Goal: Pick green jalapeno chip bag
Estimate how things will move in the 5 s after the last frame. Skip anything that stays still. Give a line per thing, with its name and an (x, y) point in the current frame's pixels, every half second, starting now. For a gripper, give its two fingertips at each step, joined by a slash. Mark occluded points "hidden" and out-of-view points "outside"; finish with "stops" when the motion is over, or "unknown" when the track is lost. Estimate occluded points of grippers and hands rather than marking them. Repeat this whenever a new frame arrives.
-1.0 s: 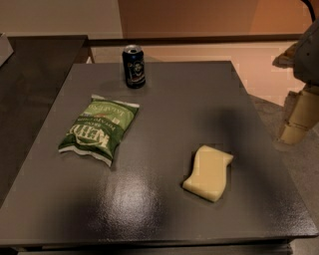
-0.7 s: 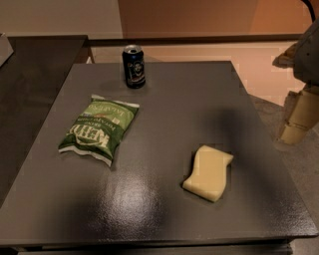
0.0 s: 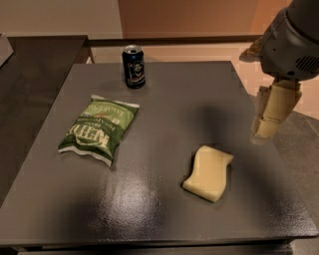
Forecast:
green jalapeno chip bag: (99, 129) (99, 129) (99, 129) (99, 129) (99, 129) (99, 129) (99, 129) (99, 129) (99, 129) (99, 127) (96, 123)
robot gripper with tan fingers: (258, 142)/(240, 59) (229, 142)/(198, 60) (205, 142)/(164, 63) (180, 138)/(129, 69) (158, 133)/(102, 73) (142, 133)/(85, 80) (132, 135)/(73, 90) (129, 137)/(73, 100) (123, 138)/(77, 113) (115, 132)/(86, 115) (112, 123)/(90, 109)

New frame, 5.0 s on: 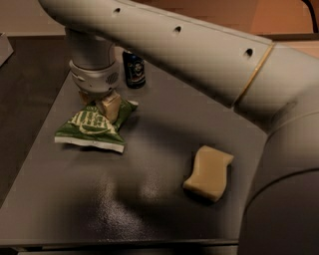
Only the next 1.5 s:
green jalapeno chip bag: (96, 123) (90, 113) (79, 100) (71, 91)
robot gripper with tan fingers: (112, 123)/(90, 109) (108, 112)/(86, 100) (102, 99)/(77, 85) (97, 90)/(69, 75)

